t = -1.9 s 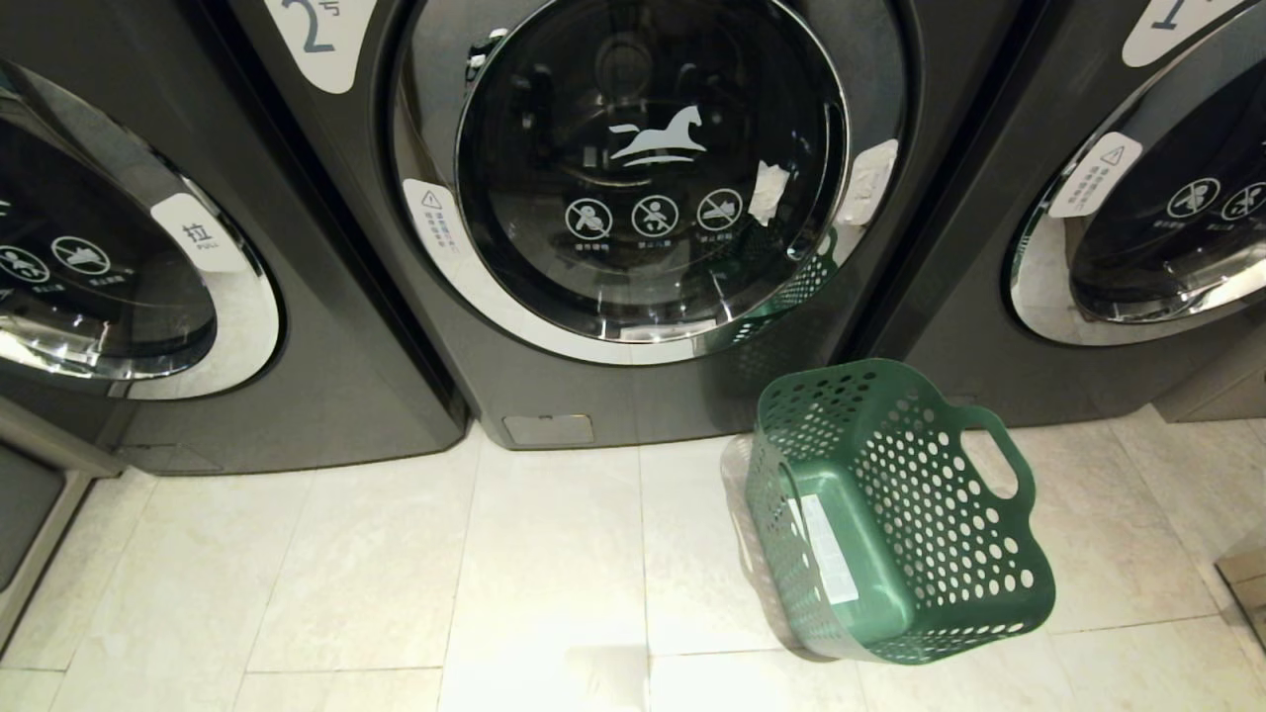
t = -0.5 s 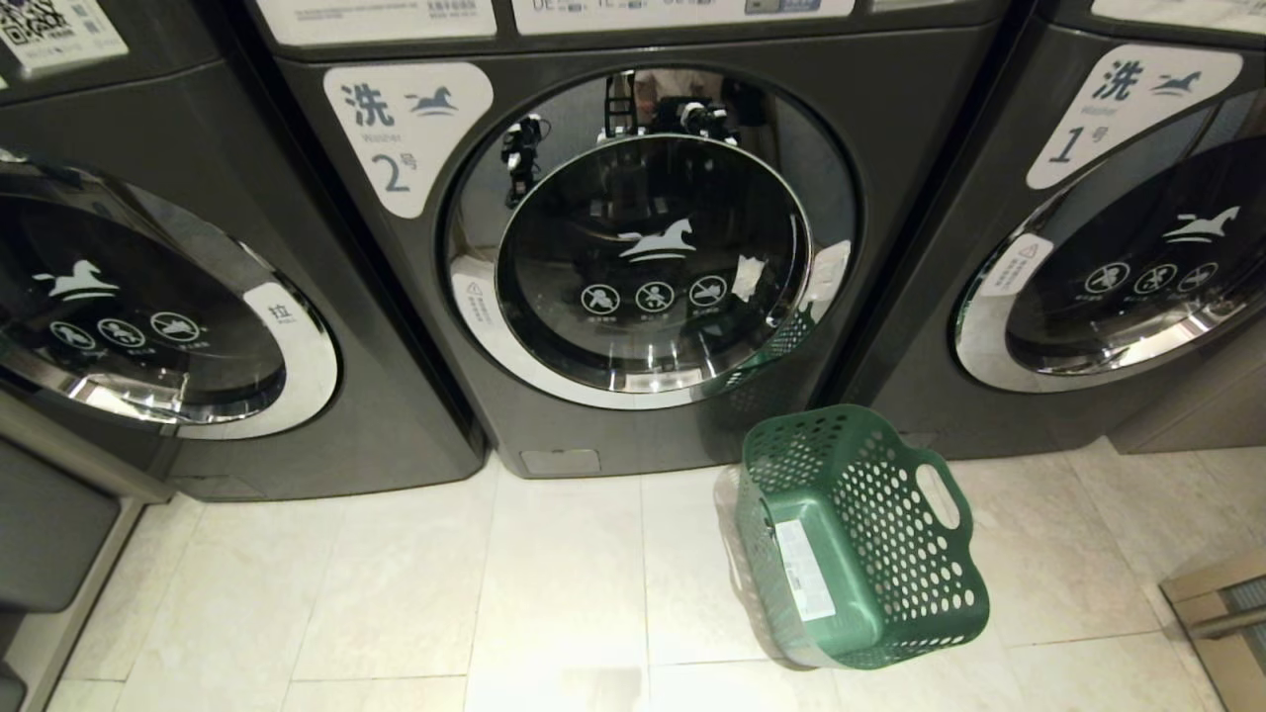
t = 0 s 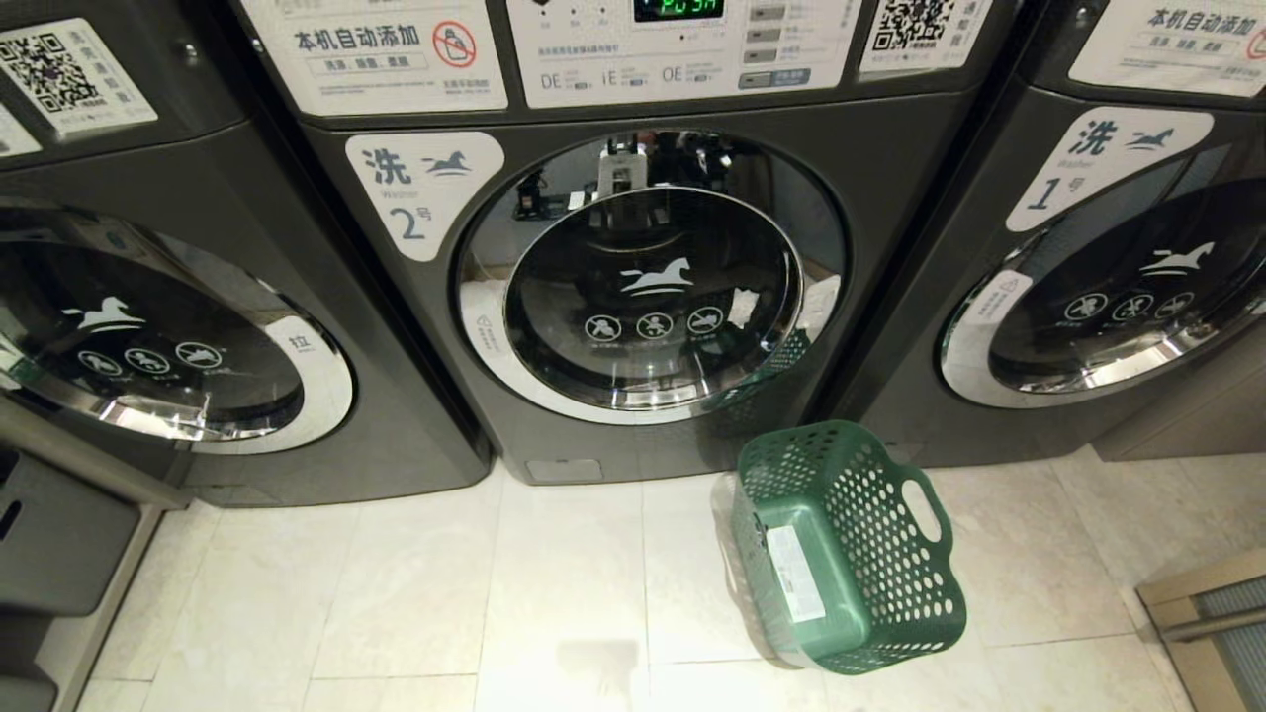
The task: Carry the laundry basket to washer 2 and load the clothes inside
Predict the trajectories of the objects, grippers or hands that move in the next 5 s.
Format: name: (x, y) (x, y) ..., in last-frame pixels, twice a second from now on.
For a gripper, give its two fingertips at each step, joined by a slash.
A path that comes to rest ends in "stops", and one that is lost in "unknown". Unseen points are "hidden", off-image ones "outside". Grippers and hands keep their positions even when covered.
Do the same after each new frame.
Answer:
robot's right gripper: outside outside outside outside outside (1027, 375)/(1030, 373) (882, 243)/(885, 243) (841, 194)/(844, 194) (786, 224)/(789, 225) (774, 192)/(777, 193) (759, 202)/(761, 203)

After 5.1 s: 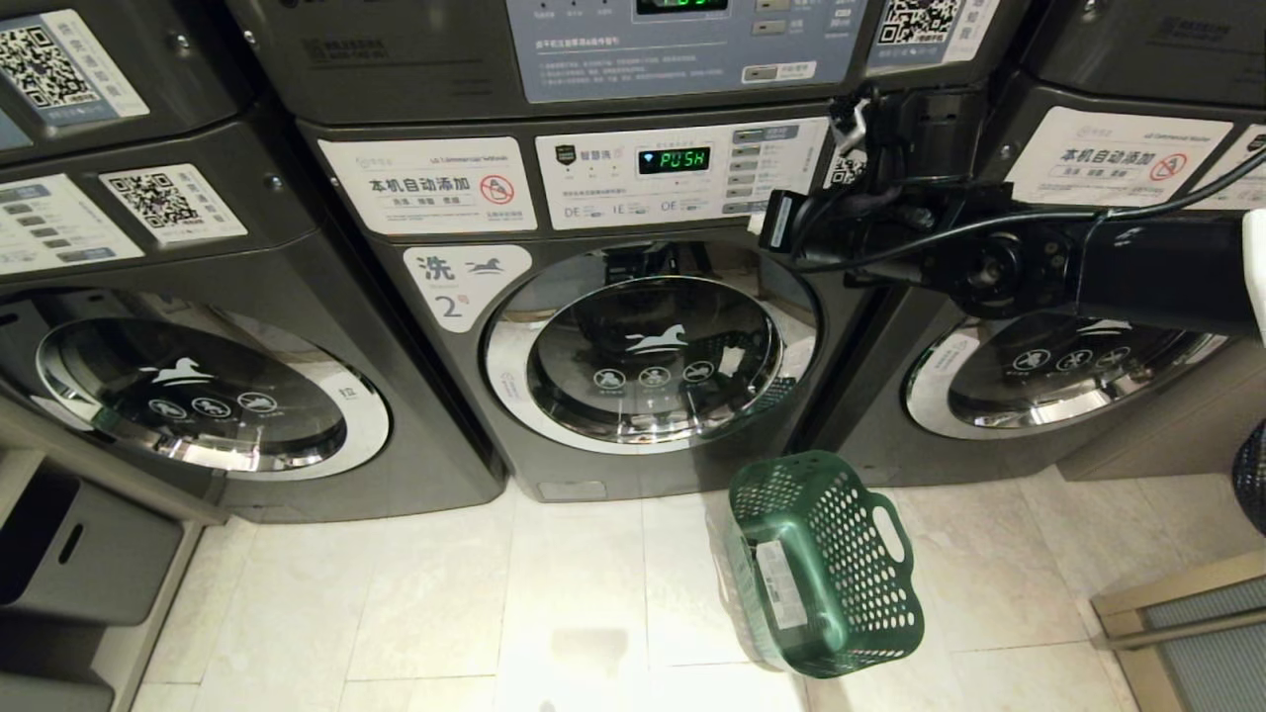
robot's right gripper: (757, 204)/(760, 205) (758, 197)/(761, 198) (754, 167)/(757, 168) (773, 124)/(776, 126) (838, 279)/(842, 279) (1072, 366)/(1076, 365) (1240, 451)/(1245, 451) (1258, 455)/(1263, 454) (1151, 446)/(1154, 445) (949, 328)/(951, 327) (852, 286)/(855, 286)

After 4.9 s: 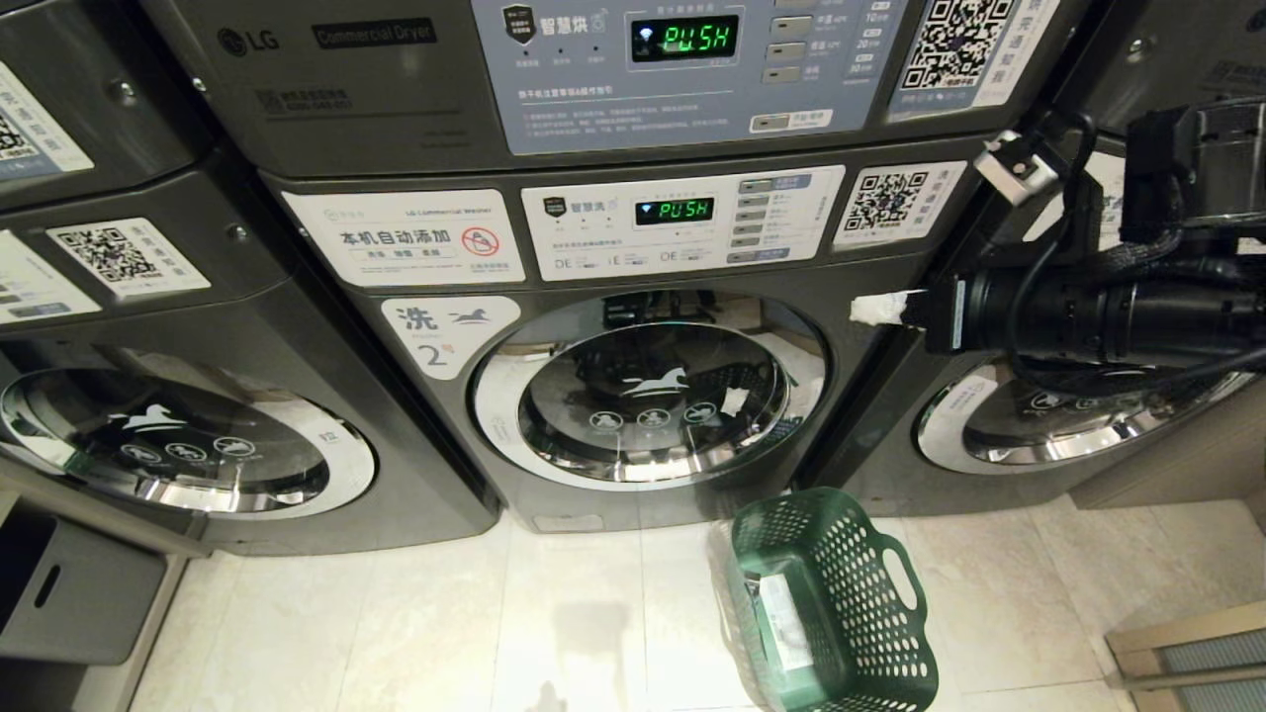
robot's right gripper: (861, 290)/(864, 289) (806, 272)/(808, 272) (780, 248)/(783, 248) (752, 247)/(754, 247) (740, 239)/(743, 239) (745, 229)/(748, 229) (747, 227)/(750, 228) (752, 233)/(754, 233) (757, 235)/(760, 236) (780, 262)/(783, 262) (775, 281)/(778, 281)

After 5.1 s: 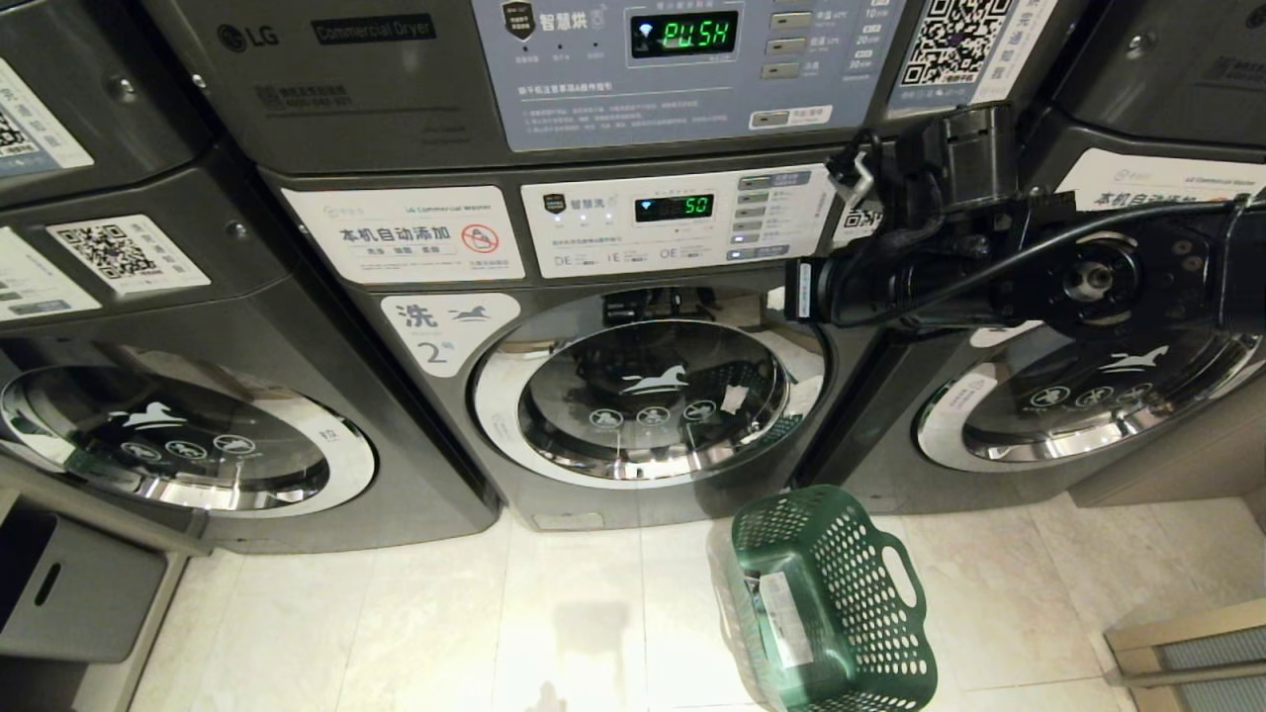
robot's right gripper: (773, 280)/(776, 281) (759, 268)/(762, 268) (748, 263)/(751, 263) (741, 258)/(743, 258) (739, 253)/(742, 253) (748, 255)/(750, 256) (744, 255)/(747, 255) (739, 253)/(742, 253) (742, 255)/(745, 255) (784, 308)/(788, 308) (996, 397)/(999, 397)

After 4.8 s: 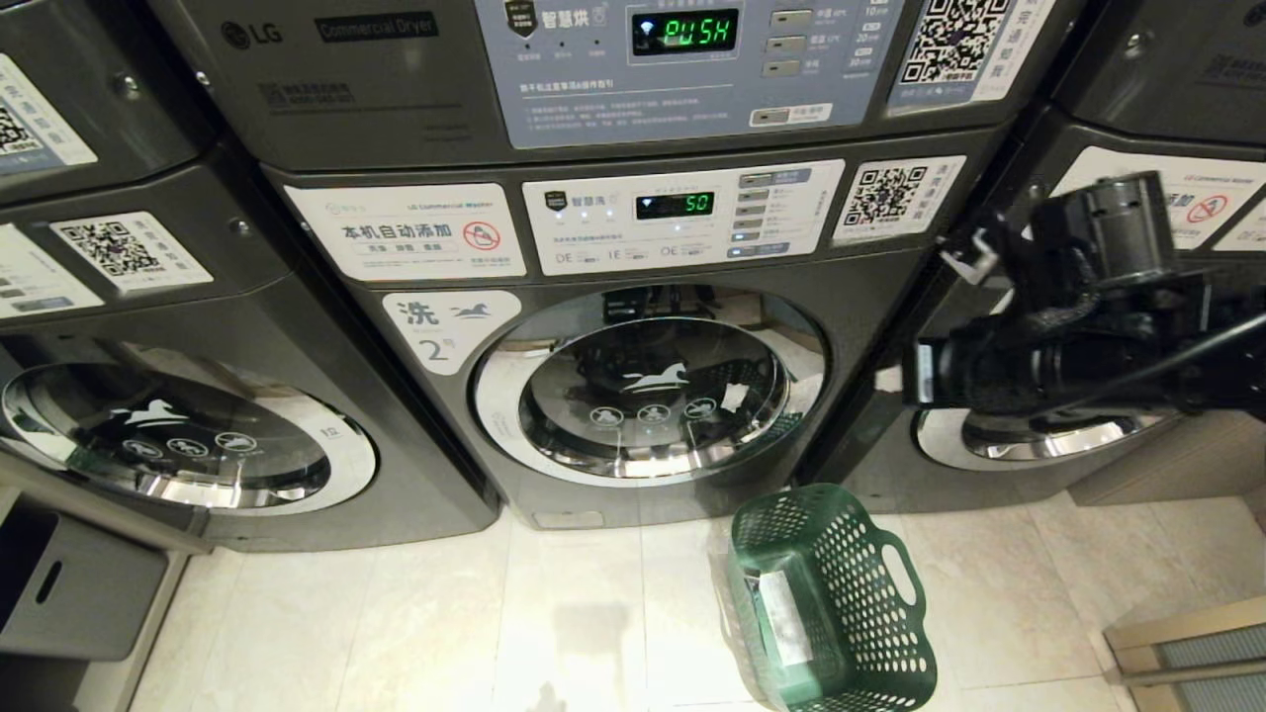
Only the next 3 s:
robot's right gripper: (886, 364)/(889, 364) (1110, 445)/(1114, 445) (1252, 546)/(1257, 546) outside outside outside outside

